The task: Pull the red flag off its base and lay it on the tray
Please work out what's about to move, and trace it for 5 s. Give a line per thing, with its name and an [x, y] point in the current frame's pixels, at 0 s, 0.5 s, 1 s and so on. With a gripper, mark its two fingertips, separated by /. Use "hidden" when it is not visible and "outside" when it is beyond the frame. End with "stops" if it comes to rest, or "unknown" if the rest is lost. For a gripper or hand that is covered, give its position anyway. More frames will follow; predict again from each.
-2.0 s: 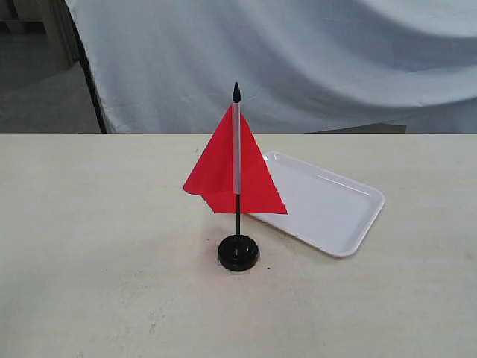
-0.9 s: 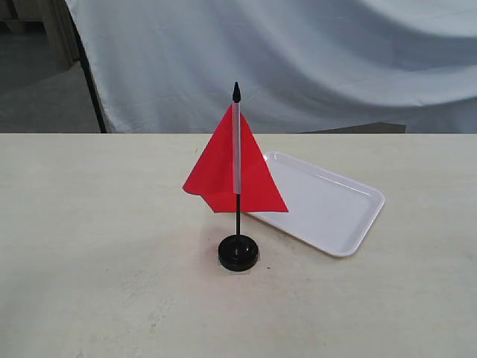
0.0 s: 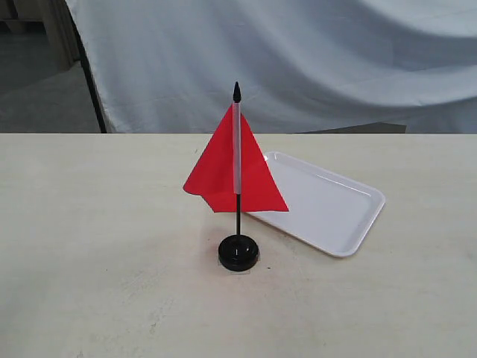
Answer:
red flag on black pole: [236, 167] [236, 167] [236, 167] [236, 167] [236, 167] [236, 167] [236, 167] [233, 169] [229, 164] [264, 107] [313, 135]
robot's right gripper: outside [433, 94]/[433, 94] [350, 140]/[351, 140] [278, 178]/[322, 141] [231, 146]/[287, 106] [224, 180]/[272, 143] [218, 195]/[263, 157] [217, 200]/[251, 167] [230, 178]/[233, 175] [273, 112]/[276, 109] [328, 127]/[331, 124]

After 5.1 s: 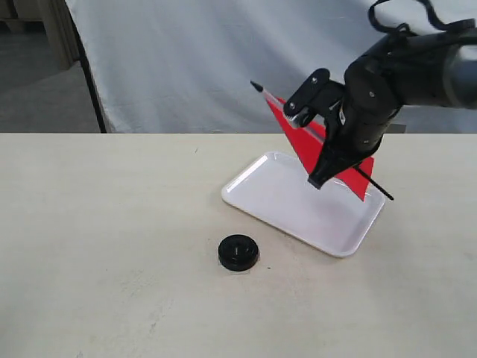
red flag on black pole: [323, 145] [315, 192] [307, 186] stops
robot's right gripper: [335, 143]/[338, 140] [322, 193]/[324, 190] [311, 202]/[334, 176] [360, 168]/[361, 168] outside outside outside outside outside outside outside

